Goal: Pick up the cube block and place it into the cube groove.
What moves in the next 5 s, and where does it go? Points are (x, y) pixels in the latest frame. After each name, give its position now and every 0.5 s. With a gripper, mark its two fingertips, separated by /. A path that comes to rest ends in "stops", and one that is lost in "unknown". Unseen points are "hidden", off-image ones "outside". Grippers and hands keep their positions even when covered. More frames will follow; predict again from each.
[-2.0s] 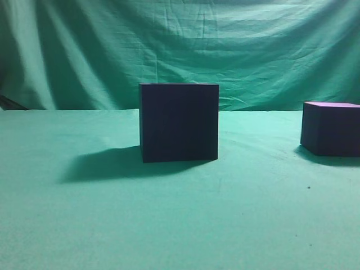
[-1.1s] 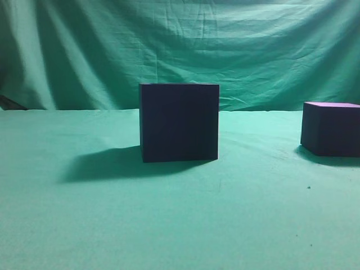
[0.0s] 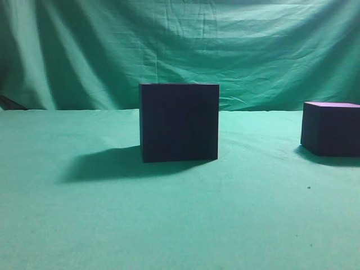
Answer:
small purple cube: (334, 129) (334, 129) (334, 129) (334, 129) (331, 124) (276, 44) (187, 28) (178, 46) (176, 57) (176, 59) (178, 61)
black robot gripper: outside outside (343, 68)/(359, 68) (309, 104)/(359, 103) (307, 117)/(354, 114) (251, 39)/(302, 41) (159, 16)/(217, 24) (150, 38)/(206, 42) (148, 51)/(202, 54) (148, 53)/(201, 55) (151, 55)/(204, 56)

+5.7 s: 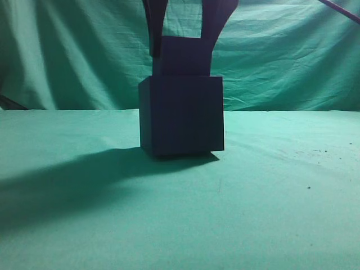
large dark box with cube groove: (181, 115) (182, 118) (183, 120) stops

